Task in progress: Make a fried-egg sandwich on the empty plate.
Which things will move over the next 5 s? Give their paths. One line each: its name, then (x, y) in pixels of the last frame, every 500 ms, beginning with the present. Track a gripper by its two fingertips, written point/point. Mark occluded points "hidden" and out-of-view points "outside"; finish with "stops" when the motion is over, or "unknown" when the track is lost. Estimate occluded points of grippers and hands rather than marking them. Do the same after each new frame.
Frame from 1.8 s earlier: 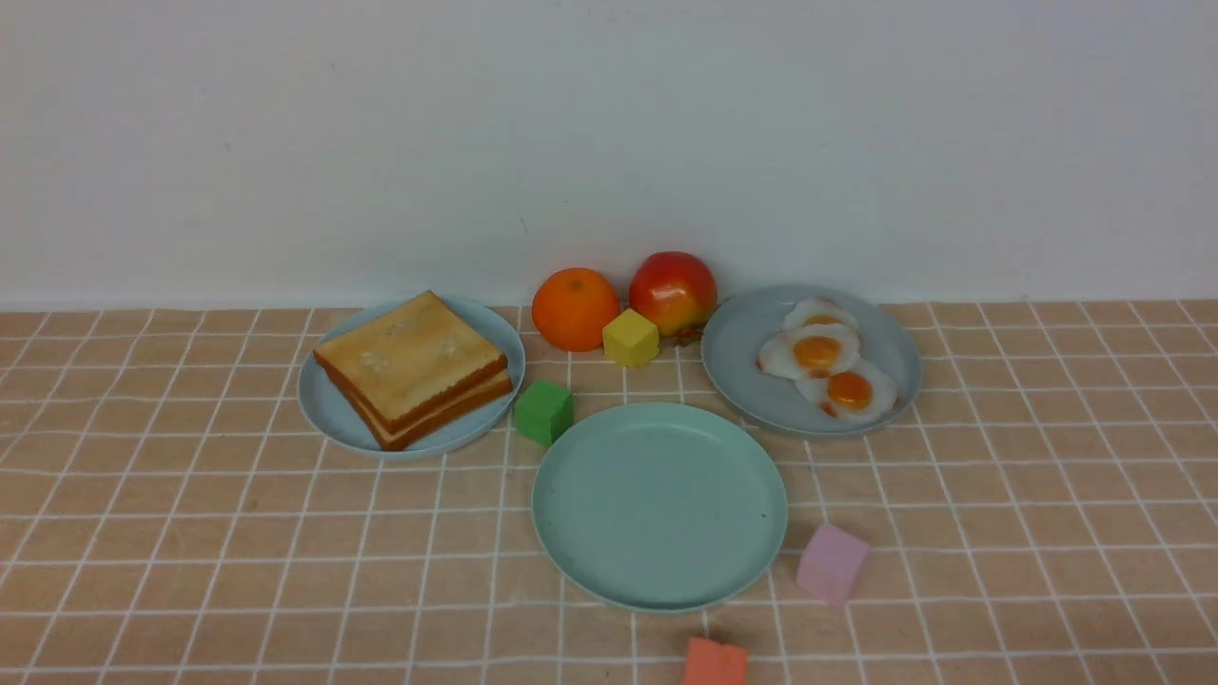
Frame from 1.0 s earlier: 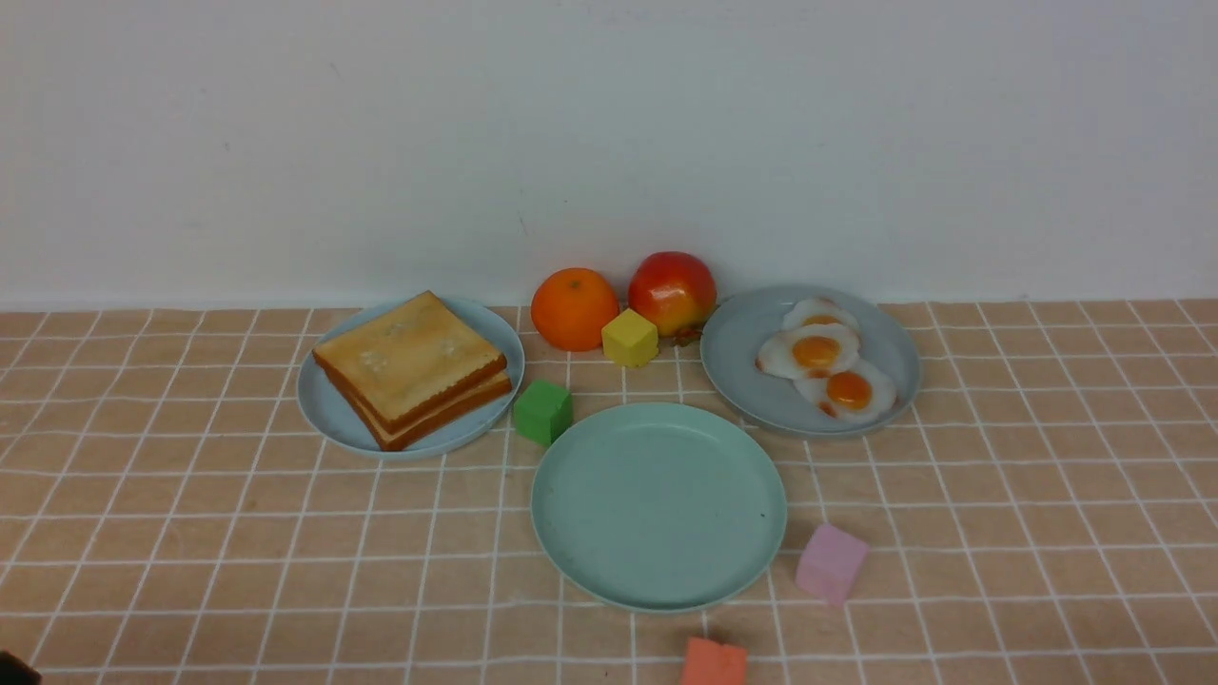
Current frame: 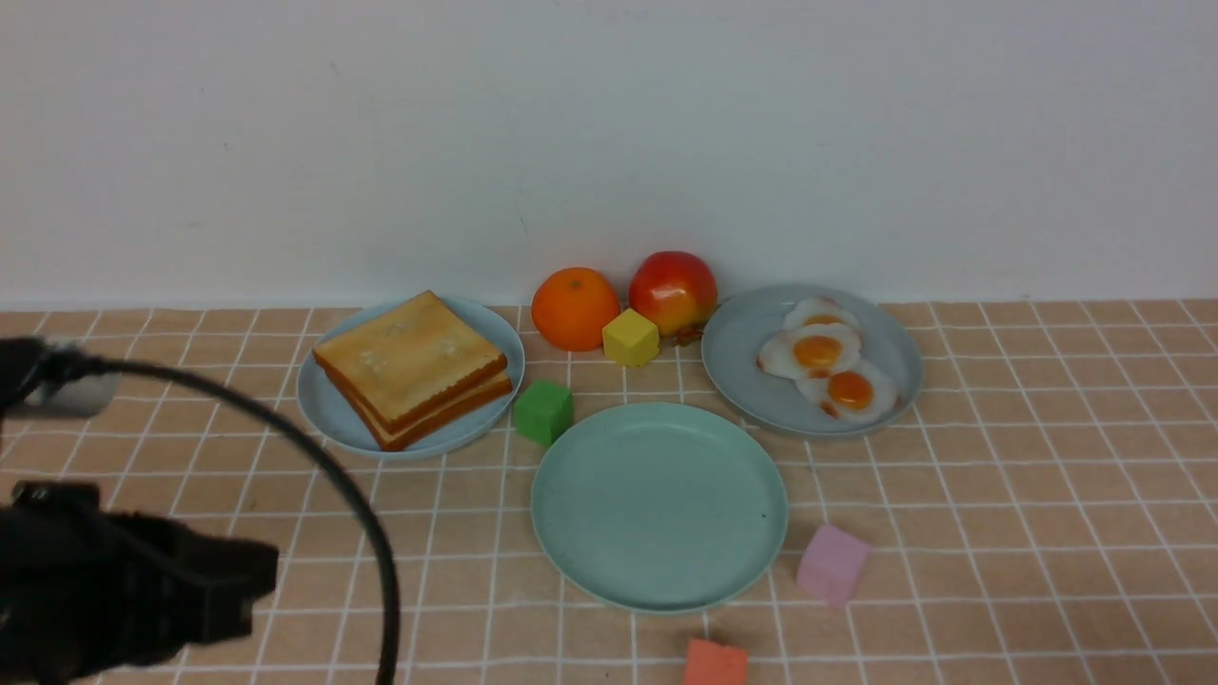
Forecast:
toast slice: (409, 360) (409, 360) (409, 360) (409, 360) (417, 344) (426, 325) (512, 383) (648, 491) (657, 499) stops
robot's left gripper: (258, 578)/(258, 578) (383, 432)/(383, 432) (403, 367)/(420, 381) (403, 371)/(440, 410) (417, 392)/(430, 407) (420, 385)/(424, 389) (609, 409)/(612, 412) (670, 527)/(672, 530) (659, 508)/(690, 558) (670, 250)/(670, 250) (402, 453)/(402, 453)
robot's right gripper: outside outside outside outside outside outside outside outside outside (972, 445)/(1019, 442) (877, 352)/(914, 366)

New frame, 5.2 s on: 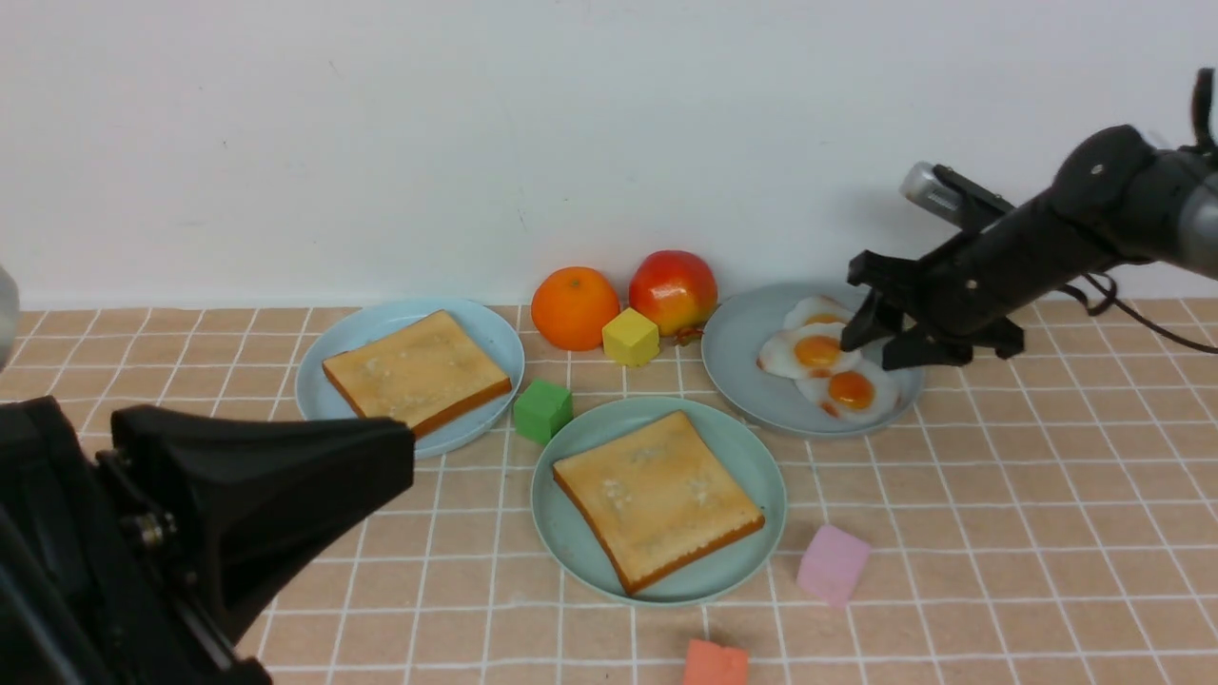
fried egg: (809, 352) (809, 352) (807, 350) (835, 325) (689, 476) (643, 476) (651, 489) (660, 502) stops
robot's left gripper: (399, 453)/(399, 453) (399, 448)/(399, 448) (398, 448)/(398, 448) (375, 516)/(375, 516) (318, 568)/(318, 568) (316, 568)/(318, 570) (314, 574)/(317, 576) (464, 582)/(464, 582) (402, 386)/(403, 386) (387, 391)/(423, 422) (397, 412)/(426, 438)
robot's right gripper: (846, 342)/(884, 360) (824, 324)/(861, 343) (830, 328)/(847, 338) (847, 277)/(856, 281) (690, 415)/(699, 417) (652, 424)/(661, 428) (678, 428)/(724, 447) (1006, 311)/(1023, 310) outside outside outside

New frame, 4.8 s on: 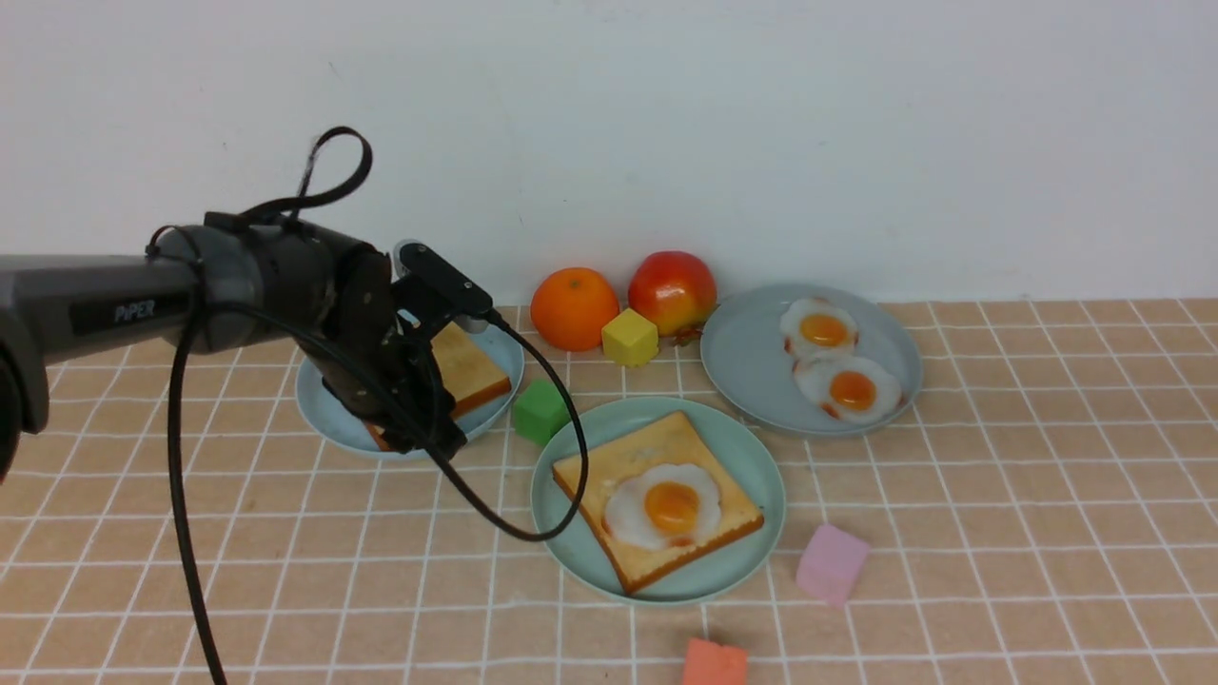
toast slice: (417, 381) (420, 374) (607, 349) (666, 489) (660, 487) (650, 464) (651, 487) stops
robot's left gripper: (394, 408)/(429, 440) (400, 404)/(406, 410) (583, 418)/(591, 426) (660, 523)/(665, 532) (652, 529)/(657, 537) (640, 499)/(646, 507) (644, 530)/(650, 540) (645, 512)/(674, 554) (650, 295)/(650, 295) (376, 580)/(376, 580) (384, 643)/(384, 643)

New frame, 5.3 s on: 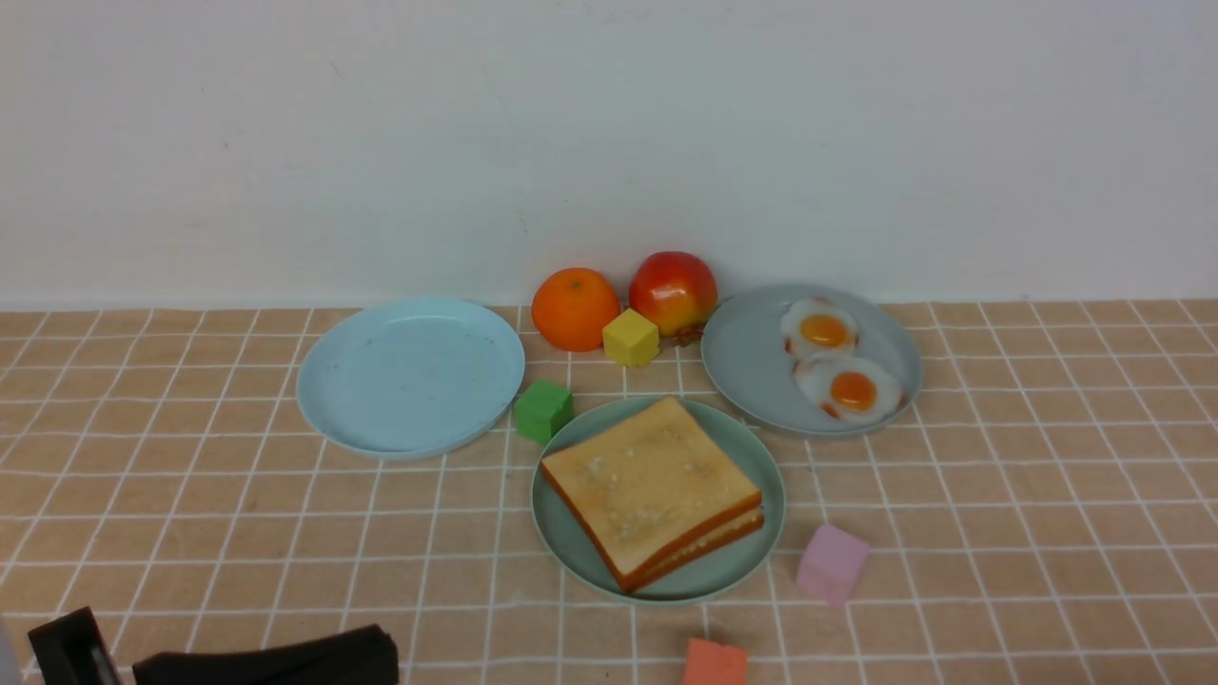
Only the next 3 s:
robot's left gripper: (385, 658)/(385, 658) (385, 666)/(385, 666) (384, 666)/(386, 668) (344, 643)/(344, 644) outside outside outside

